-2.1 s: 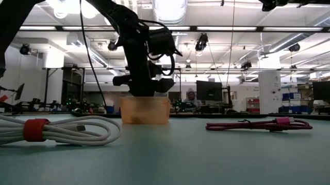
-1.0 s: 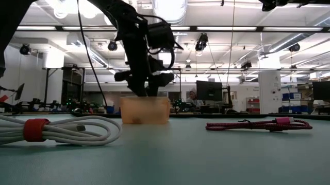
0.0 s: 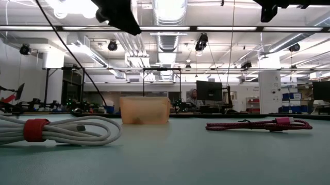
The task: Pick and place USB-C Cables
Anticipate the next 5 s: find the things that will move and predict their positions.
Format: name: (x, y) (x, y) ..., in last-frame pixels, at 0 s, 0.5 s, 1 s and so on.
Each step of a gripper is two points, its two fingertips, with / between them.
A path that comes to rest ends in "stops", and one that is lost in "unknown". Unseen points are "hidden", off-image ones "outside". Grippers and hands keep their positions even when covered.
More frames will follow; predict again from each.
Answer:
red braided cable with pink plug: (259, 125) (259, 125) (259, 125) (259, 125) (259, 125) (259, 125) (259, 125) (259, 125) (257, 125) (250, 125) (208, 110)
robot's left gripper: (137, 32)/(141, 30) (129, 25)/(131, 23) (121, 28)/(123, 26) (110, 27)/(112, 24) (108, 29)/(110, 26) (107, 30)/(109, 28) (108, 26)/(110, 24) stops
robot's right gripper: outside outside outside (216, 14)/(216, 16) (229, 45)/(229, 47) (245, 92)/(245, 92) (243, 114)/(241, 114) (246, 140)/(243, 136) (244, 144)/(242, 141) (241, 141)/(241, 141) (189, 119)/(190, 119)

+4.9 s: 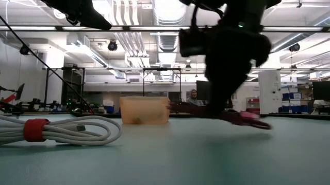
red braided cable with pink plug: (220, 115) (161, 91) (140, 69) (142, 76) (144, 82) (144, 89) (147, 99) hidden hidden hidden hidden
robot's right gripper: (204, 125)/(204, 125) (149, 94)/(149, 94) (135, 71)/(135, 71) (138, 68)/(139, 69) (146, 78)/(146, 78) (147, 83)/(147, 83) (150, 96)/(150, 96) (148, 96)/(151, 98) (147, 94)/(152, 98) (148, 81)/(152, 84) (141, 72)/(142, 72)

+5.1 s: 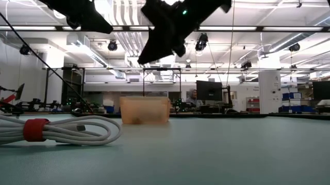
robot's left gripper: (110, 28)/(112, 26) (115, 37)/(116, 33) (120, 41)/(120, 34) (131, 41)/(131, 31) (116, 60)/(117, 50) (60, 81)/(49, 71) (58, 97)/(46, 90) (65, 110)/(55, 106) (55, 136)/(42, 138) (53, 143)/(38, 148) (38, 147)/(34, 149)
robot's right gripper: (139, 66)/(140, 66) (165, 38)/(165, 38) (194, 22)/(194, 22) (212, 8)/(212, 9) outside outside outside stops

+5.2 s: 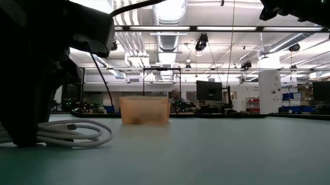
white cable with red strap: (47, 133) (49, 76) (117, 54) (146, 55) (148, 70) (147, 80) (145, 88) (146, 94) (146, 95) (146, 97) (146, 98)
robot's left gripper: (31, 149)/(26, 150) (50, 89)/(48, 88) (135, 47)/(136, 46) (156, 60)/(159, 59) (153, 73)/(156, 72) (151, 80)/(154, 79) (148, 90)/(151, 89) (147, 96)/(150, 95) (150, 95)/(153, 94) (150, 95)/(153, 94) (147, 100)/(150, 99)

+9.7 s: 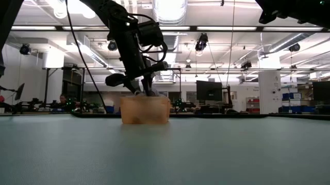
robot's left gripper: (148, 101)/(152, 99) (144, 102)/(156, 98) (151, 73)/(160, 66) outside outside outside (74, 5)/(74, 5) (74, 16)/(74, 16) (77, 39)/(77, 39) stops
robot's right gripper: outside outside outside outside outside (236, 6)/(236, 6) (242, 6)/(242, 6) (251, 10)/(251, 10) (258, 19)/(258, 19) (256, 32)/(256, 32) (257, 40)/(257, 40)

